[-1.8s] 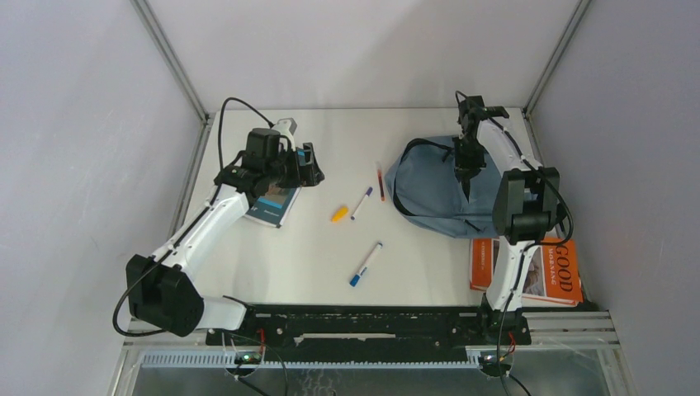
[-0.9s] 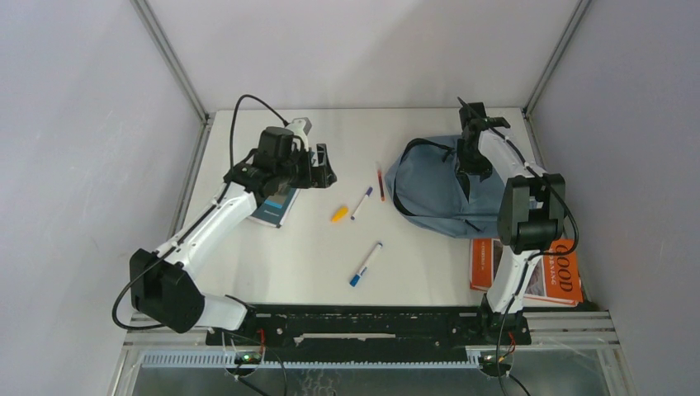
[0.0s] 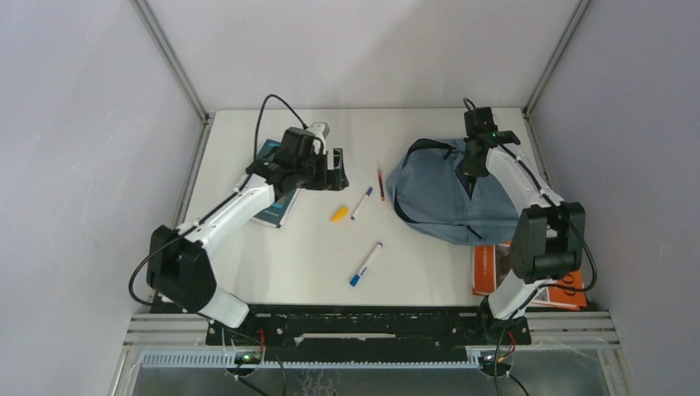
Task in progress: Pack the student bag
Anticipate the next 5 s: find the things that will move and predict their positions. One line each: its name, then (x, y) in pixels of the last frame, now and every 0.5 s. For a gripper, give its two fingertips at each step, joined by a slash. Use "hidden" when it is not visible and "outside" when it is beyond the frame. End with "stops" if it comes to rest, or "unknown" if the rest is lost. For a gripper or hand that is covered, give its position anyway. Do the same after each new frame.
thin white pen: (361, 203) (361, 203) (361, 203) (360, 203) (359, 186) (415, 169) (449, 171) (457, 179) hidden hidden hidden
robot's left gripper: (322, 182)/(347, 183) (326, 181)/(353, 183) (353, 190)/(377, 197) (356, 199)/(367, 202) (355, 191)/(355, 191) (420, 152)/(420, 152) (453, 169)/(453, 169) (453, 176)/(453, 176) (449, 172)/(449, 171) (379, 160)/(391, 157) (362, 186)/(376, 184)

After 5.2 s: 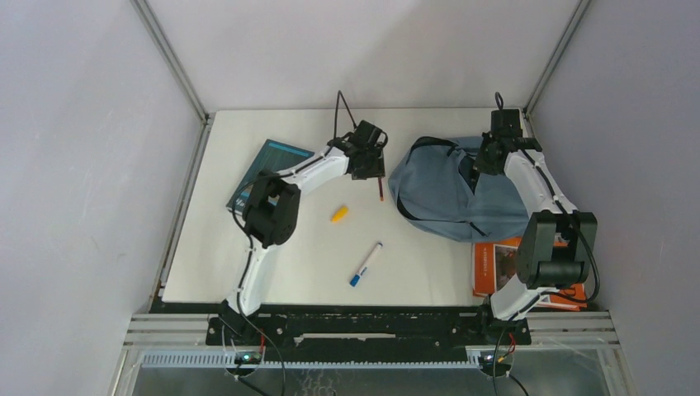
blue backpack: (464, 189) (462, 190) (459, 190) (454, 190) (448, 191) (444, 191) stops
red pen: (381, 182) (379, 182) (376, 177) (386, 156) (420, 173) (443, 183) (447, 183) hidden hidden hidden hidden
robot's left gripper: (368, 178)/(382, 176) (372, 182)/(381, 182) (374, 185)/(374, 185) (395, 149)/(395, 149) (441, 183)/(441, 183) (447, 175)/(447, 175) (442, 178)/(449, 170) (424, 158)/(434, 154) (335, 195)/(352, 203) (327, 210)/(343, 219) (337, 213)/(342, 215)
robot's right gripper: (481, 170)/(481, 170) (478, 170)/(478, 170) (472, 170)/(472, 170) (464, 171)/(464, 171) (457, 171)/(457, 171) (452, 171)/(452, 171) stops

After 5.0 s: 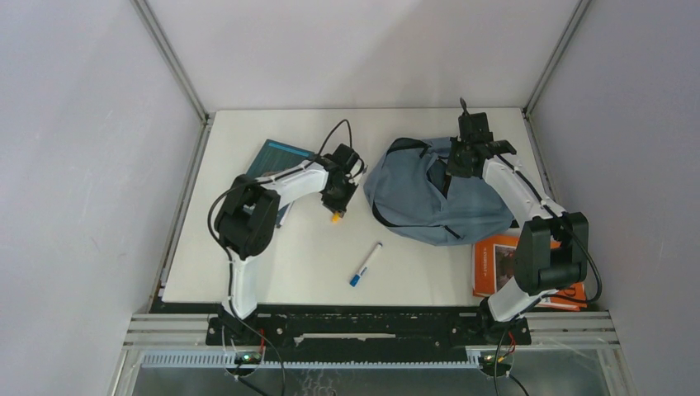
small yellow highlighter: (338, 213) (384, 164) (437, 172) (435, 179) (436, 177) (435, 179) (432, 180) stops
white marker with blue cap: (365, 264) (365, 264) (365, 264) (365, 264) (365, 264) (365, 264) (365, 263) (364, 255) (381, 216) (423, 172) (423, 189)
robot's left gripper: (339, 213)/(342, 215) (384, 168)/(384, 168) (439, 169)/(439, 169) (431, 176)/(443, 172) (379, 184)/(394, 186) (362, 241)/(377, 251) (359, 257)/(371, 265) (360, 258)/(360, 258) (382, 200)/(382, 200) (427, 168)/(427, 168) (430, 186)/(430, 186)

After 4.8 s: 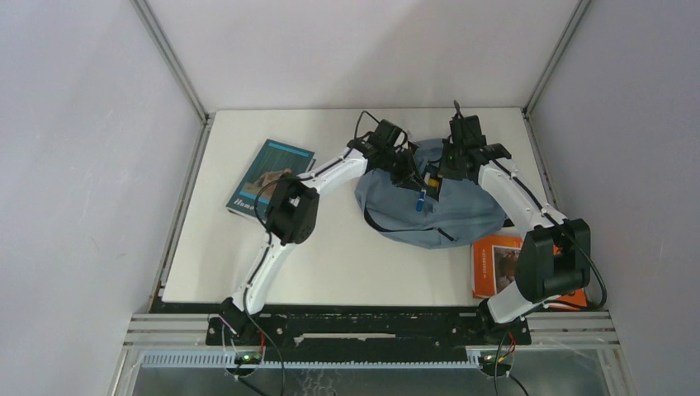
robot's left gripper: (427, 189)/(427, 189) (439, 178)/(439, 178) (434, 179)/(441, 174) (414, 186)/(421, 185) (367, 184)/(378, 182) (356, 197)/(366, 195) (361, 193)/(361, 193) (363, 194)/(363, 194) (359, 194)/(359, 194) (354, 196)/(362, 191) (338, 162)/(349, 160)
robot's right gripper: (442, 174)/(442, 174) (438, 175)/(438, 175) (439, 175)/(439, 175) (446, 174)/(447, 174) (397, 183)/(418, 178) (370, 207)/(387, 202) (366, 212)/(382, 207) (370, 209)/(372, 209) (415, 157)/(415, 157) (400, 173)/(409, 174) (456, 163)/(477, 173)

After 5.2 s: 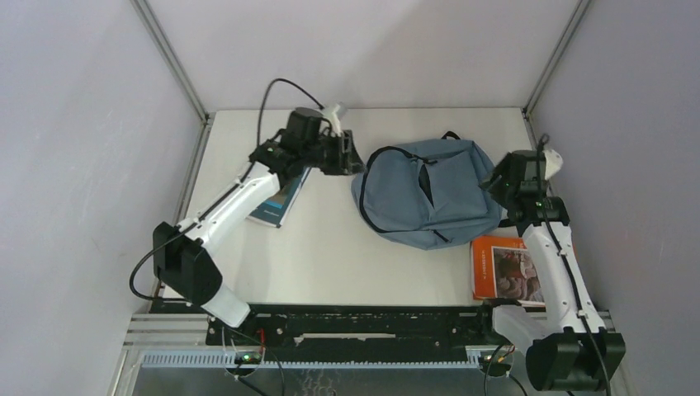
blue backpack: (429, 193) (429, 193) (422, 187) (397, 176) (387, 172) (385, 171) (381, 169) (380, 168) stops
orange book: (527, 272) (527, 272) (527, 272) (527, 272) (517, 263) (496, 248) (484, 242) (478, 238) (481, 232) (500, 206) (451, 175)
robot's left gripper: (355, 169)/(366, 170) (403, 223)/(413, 228) (389, 212)/(399, 218) (389, 208)/(399, 214) (403, 213)/(413, 218) (402, 206)/(413, 210) (411, 227)/(422, 230) (416, 230)/(427, 234) (415, 231)/(426, 234) (412, 207)/(423, 211) (371, 167)/(385, 168)
robot's right gripper: (487, 182)/(507, 197) (499, 230)/(510, 247) (478, 211)/(483, 218) (466, 183)/(479, 198) (524, 243)/(532, 263) (468, 215)/(479, 230) (515, 235)/(524, 258) (504, 255)/(509, 279) (505, 257)/(505, 257) (528, 226)/(528, 226) (490, 176)/(490, 176)

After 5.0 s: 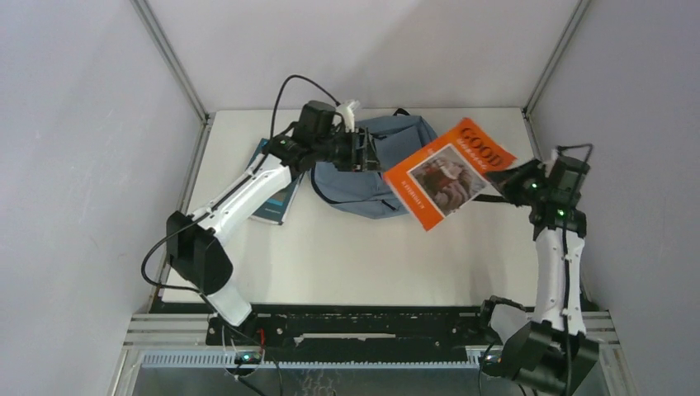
blue backpack: (376, 165) (376, 165) (376, 165) (376, 165) (376, 165) (377, 166) (389, 173) (393, 179) stops
orange book: (450, 174) (408, 170) (382, 159) (354, 162) (268, 148) (258, 161) (274, 169) (281, 175) (285, 177) (289, 179) (289, 170)
robot's left gripper: (370, 168)/(384, 168) (340, 188)/(358, 181) (346, 186)/(359, 176) (345, 173)/(346, 172) (260, 159)/(261, 158) (253, 172)/(254, 171) (264, 174)/(265, 173) (278, 181)/(279, 180) stops
robot's right gripper: (488, 176)/(488, 176) (443, 167)/(443, 167) (415, 160)/(415, 160) (395, 168)/(396, 172) (367, 159)/(380, 165) (343, 190)/(356, 186) (373, 209)/(384, 209) (362, 219)/(380, 217) (335, 208)/(353, 206) (338, 215)/(346, 214) (353, 190)/(353, 190)

